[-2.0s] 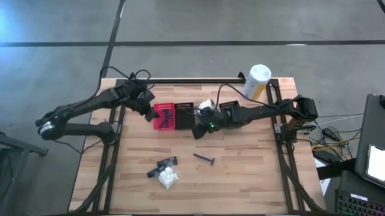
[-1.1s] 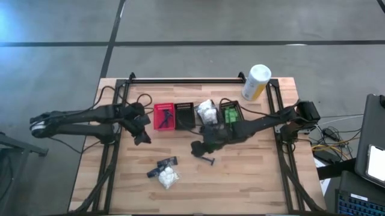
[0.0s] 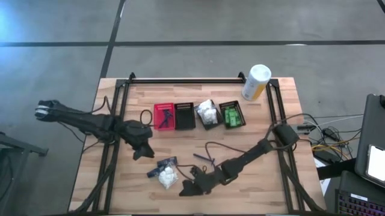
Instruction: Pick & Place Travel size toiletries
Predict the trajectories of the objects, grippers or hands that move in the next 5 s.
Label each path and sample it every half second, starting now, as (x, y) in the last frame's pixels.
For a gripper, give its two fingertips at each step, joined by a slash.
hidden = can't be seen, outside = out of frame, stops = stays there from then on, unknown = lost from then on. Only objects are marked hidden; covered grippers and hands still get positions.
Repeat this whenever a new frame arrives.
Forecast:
bag of cotton balls: (168, 177) (168, 177) (168, 177) (168, 177) (168, 176) (168, 175) (169, 175) (170, 174) (170, 173) (171, 172) (178, 160)
robot's left gripper: (154, 154)/(154, 157) (155, 161)/(155, 163) (158, 165)/(158, 169) (160, 170)/(160, 173) (162, 172)/(162, 176) (162, 173)/(162, 176) (163, 172)/(163, 176) (164, 171)/(164, 175) (165, 171)/(166, 174) (166, 170)/(166, 174) (163, 159)/(163, 162)
robot's right gripper: (179, 194)/(185, 194) (178, 194)/(186, 193) (174, 188)/(182, 188) (173, 182)/(180, 182) (170, 174)/(177, 175) (165, 176)/(173, 173) (170, 171)/(177, 170) (171, 172)/(175, 171) (173, 171)/(173, 171) (173, 172)/(174, 172) (182, 163)/(182, 162)

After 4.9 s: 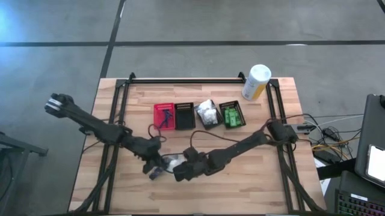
bag of cotton balls: (176, 164) (187, 143) (206, 121) (209, 120) stops
robot's left gripper: (165, 163)/(164, 166) (158, 149)/(158, 152) (155, 140)/(155, 143) (155, 125)/(156, 129) (155, 111)/(157, 113) (155, 111)/(157, 113) (155, 111)/(157, 113) (155, 113)/(156, 115) (153, 115)/(155, 117) stops
robot's right gripper: (180, 166)/(181, 166) (190, 144)/(190, 144) (206, 117)/(207, 117) (211, 115)/(212, 115) (208, 120)/(209, 119) (209, 122)/(211, 118) (214, 122)/(218, 114) (214, 142)/(218, 133) (207, 164)/(208, 154) (205, 166)/(208, 156) (204, 167)/(207, 156)

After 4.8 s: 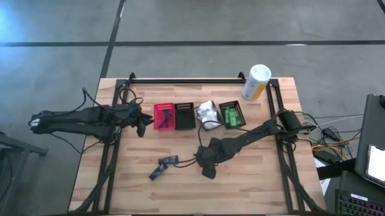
robot's left gripper: (152, 117)/(154, 120) (153, 117)/(154, 120) (152, 115)/(154, 118) (154, 113)/(155, 116) (154, 115)/(156, 118) (154, 116)/(155, 119) (154, 116)/(155, 119) (156, 109)/(157, 111) (168, 121)/(169, 125) (172, 127)/(172, 130) (175, 129)/(175, 132)
robot's right gripper: (205, 166)/(208, 155) (204, 165)/(207, 157) (205, 163)/(206, 159) (205, 161)/(205, 160) (202, 162)/(203, 161) (197, 150)/(198, 149) (182, 133)/(182, 133) (182, 134)/(182, 133) (183, 135)/(183, 134) stops

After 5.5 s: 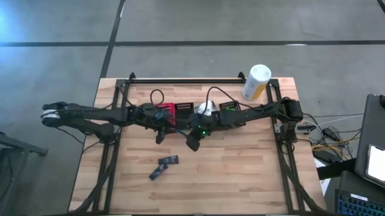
blue disposable razor: (183, 133) (184, 135) (185, 137) (185, 137) (185, 137) (185, 134) (185, 128) (174, 121) (164, 115) stops
robot's left gripper: (176, 127)/(177, 131) (176, 128)/(176, 132) (178, 134)/(177, 138) (181, 135)/(181, 139) (184, 137)/(184, 139) (184, 138)/(184, 139) (182, 130)/(182, 131) (174, 117)/(175, 118) (154, 116)/(155, 116) (160, 119)/(161, 119) (161, 119)/(164, 119)
robot's right gripper: (187, 139)/(187, 138) (189, 140)/(189, 140) (189, 141)/(189, 140) (189, 141)/(189, 140) (189, 141)/(189, 140) (189, 142)/(190, 141) (192, 139)/(194, 132) (201, 120)/(205, 109) (205, 114)/(211, 104) stops

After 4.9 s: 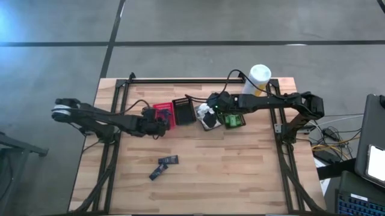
robot's left gripper: (160, 119)/(163, 119) (164, 127)/(167, 131) (160, 147)/(162, 151) (157, 157)/(159, 161) (156, 159)/(157, 163) (153, 167)/(155, 171) (159, 177)/(161, 181) (160, 174)/(162, 179) (159, 182)/(160, 188) (159, 171)/(162, 182) (156, 168)/(160, 178)
robot's right gripper: (205, 114)/(212, 106) (205, 122)/(211, 114) (201, 135)/(208, 129) (199, 146)/(208, 142) (201, 153)/(211, 150) (204, 153)/(212, 147) (211, 149)/(218, 140) stops

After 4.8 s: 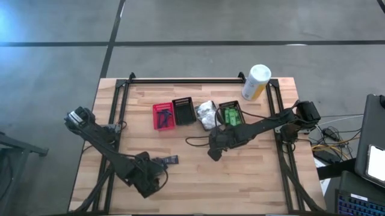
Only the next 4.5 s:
dark blue travel tube: (158, 172) (158, 172) (159, 171) (161, 169) (166, 156) (172, 137) (179, 117) (183, 113) (185, 114) (185, 117)
robot's left gripper: (156, 168)/(160, 179) (155, 167)/(159, 177) (155, 167)/(158, 174) (158, 172)/(159, 175) (165, 156)/(166, 159) (172, 142)/(174, 144) (180, 118)/(181, 118) (185, 112)/(187, 112) stops
robot's right gripper: (213, 147)/(218, 140) (213, 147)/(218, 140) (213, 147)/(219, 140) (203, 153)/(207, 147) (192, 156)/(195, 150) (189, 155)/(193, 149) (204, 145)/(210, 139) (208, 143)/(214, 138) (211, 143)/(218, 135) (217, 143)/(220, 130)

